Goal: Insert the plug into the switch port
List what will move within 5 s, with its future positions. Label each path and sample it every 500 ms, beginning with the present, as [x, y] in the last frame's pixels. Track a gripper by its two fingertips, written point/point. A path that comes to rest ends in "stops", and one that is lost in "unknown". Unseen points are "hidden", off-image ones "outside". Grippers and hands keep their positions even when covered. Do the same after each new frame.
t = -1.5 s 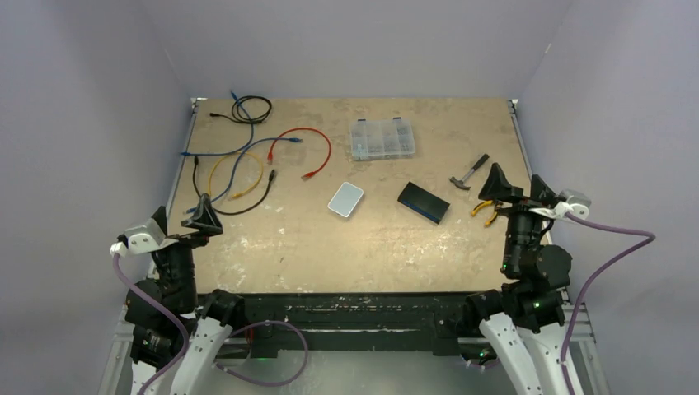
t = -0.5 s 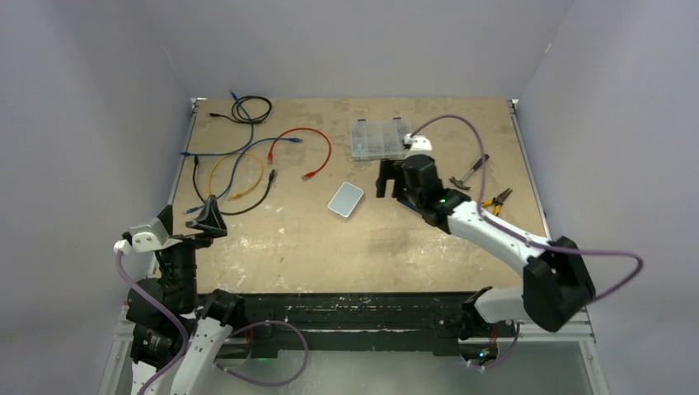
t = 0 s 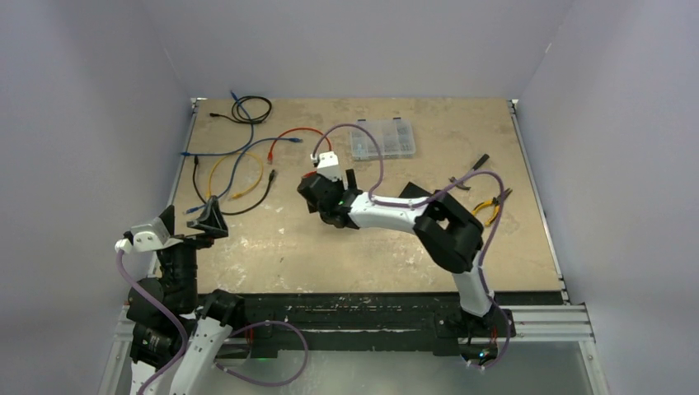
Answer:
short black network cable: [232, 192] [232, 192] [232, 192] [232, 192] [232, 192] [232, 192] [232, 192] [232, 192] [228, 196] [206, 164] [179, 112]
robot's left gripper: [173, 202]/[214, 195] [174, 202]/[215, 195] [174, 202]/[215, 195] [174, 203]/[215, 195] [183, 197]/[224, 190] [237, 179]/[274, 181] [256, 182]/[285, 185] [267, 191]/[278, 191] [272, 185]/[273, 185] [226, 147]/[227, 147] [157, 95]/[158, 95]
robot's right gripper: [321, 195]/[350, 189] [334, 203]/[361, 197] [355, 211]/[384, 204] [355, 201]/[383, 191] [361, 202]/[386, 190] [365, 199]/[385, 190] [367, 200]/[387, 190] [368, 199]/[389, 190] [368, 201]/[392, 191] [370, 199]/[396, 190] [372, 193]/[399, 184]

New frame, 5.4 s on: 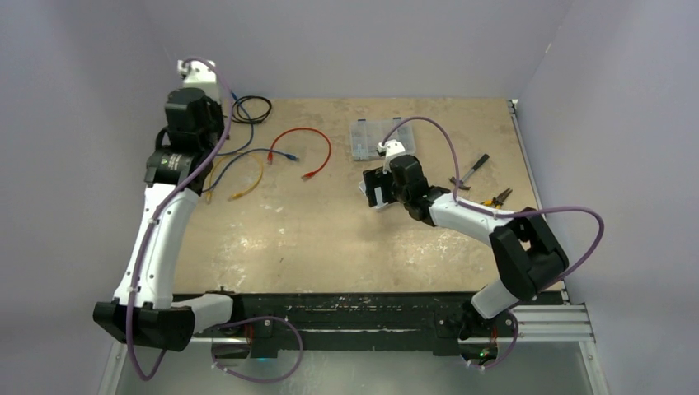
short black network cable: [188, 132] [246, 186] [273, 196] [275, 195] [284, 201] [292, 206] [293, 207] [289, 205] [293, 196] [299, 191] [298, 190]
robot's left gripper: [211, 118]/[213, 118] [295, 170]/[296, 171] [319, 197]/[319, 198] [313, 195]/[314, 196] [326, 207]/[327, 208] [334, 220]/[335, 220] [334, 221]/[335, 222] [335, 221]/[336, 223] [307, 189]/[318, 202] [328, 192]/[337, 207] [329, 192]/[338, 207]
robot's right gripper: [368, 192]/[394, 182] [355, 187]/[378, 172] [345, 181]/[366, 169] [333, 191]/[350, 180] [339, 214]/[347, 185] [335, 224]/[335, 202] [337, 223]/[336, 212] [337, 217]/[337, 215] [343, 193]/[344, 191] stops

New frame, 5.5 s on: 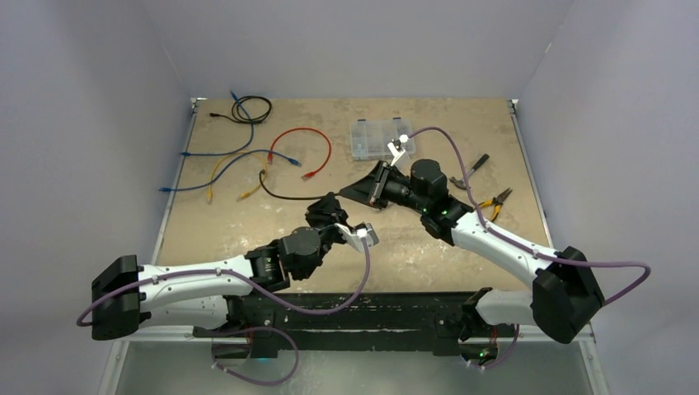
short black network cable: [297, 190] [298, 192] [295, 205] [300, 215] [306, 216] [308, 218] [305, 216] [311, 231] [321, 236] [324, 241] [325, 243]
robot's left gripper: [334, 192]/[338, 199] [333, 189]/[334, 190] [328, 209]/[329, 210] [338, 222]/[338, 223] [342, 229]/[342, 230] [342, 232]/[343, 233] [340, 229]/[342, 235] [333, 221]/[338, 241] [337, 212]/[342, 234] [346, 226]/[347, 236] [347, 222]/[349, 234]
robot's right gripper: [342, 191]/[343, 192] [345, 189]/[354, 189] [375, 200]/[396, 178] [360, 229]/[366, 202] [358, 232]/[359, 208] [355, 227]/[354, 215] [354, 228]/[354, 227] stops

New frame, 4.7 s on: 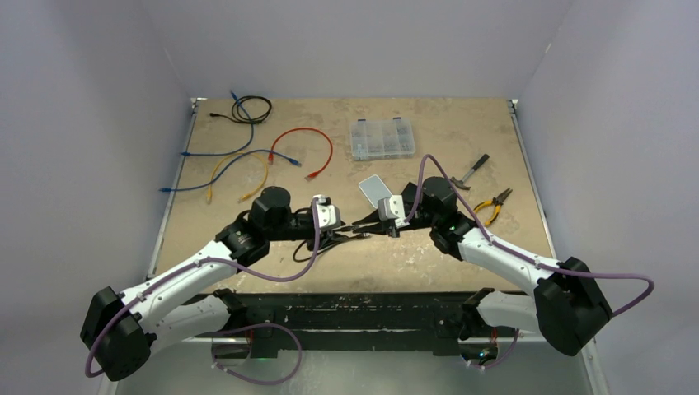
short black network cable: [325, 242] [325, 243] [326, 243] [328, 239] [333, 234] [320, 225] [307, 216] [295, 208] [293, 212] stops
robot's left gripper: [346, 226]/[348, 237] [347, 222]/[348, 232] [346, 228]/[347, 230] [344, 214]/[345, 216] [320, 198]/[322, 200] [242, 154]/[244, 155] [291, 176]/[293, 178] [343, 206]/[344, 207] [344, 219]/[345, 221] [345, 212]/[346, 214] [343, 212]/[345, 213]
robot's right gripper: [352, 227]/[352, 226] [352, 227]/[352, 226] [352, 226]/[352, 225] [359, 197]/[368, 181] [377, 174]/[392, 165] [380, 173]/[396, 165] [380, 175]/[395, 169] [375, 179]/[388, 174] [373, 188]/[381, 184] [366, 194]/[373, 189] [365, 195]/[371, 191]

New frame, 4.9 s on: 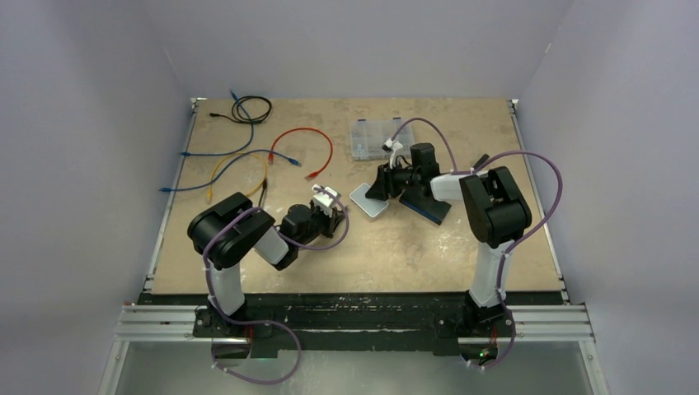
small white network switch: [369, 200] [368, 201] [369, 199] [371, 197] [370, 197] [364, 198] [362, 197] [360, 196] [357, 197] [357, 202] [356, 208]
robot's right gripper: [366, 195]/[372, 190] [365, 196]/[371, 191] [365, 195]/[371, 190] [367, 192]/[373, 188] [366, 192]/[373, 188] [358, 196]/[363, 190] [356, 196]/[361, 189] [355, 195]/[358, 188] [353, 197]/[355, 190] [354, 200]/[358, 192] [352, 205]/[356, 198]

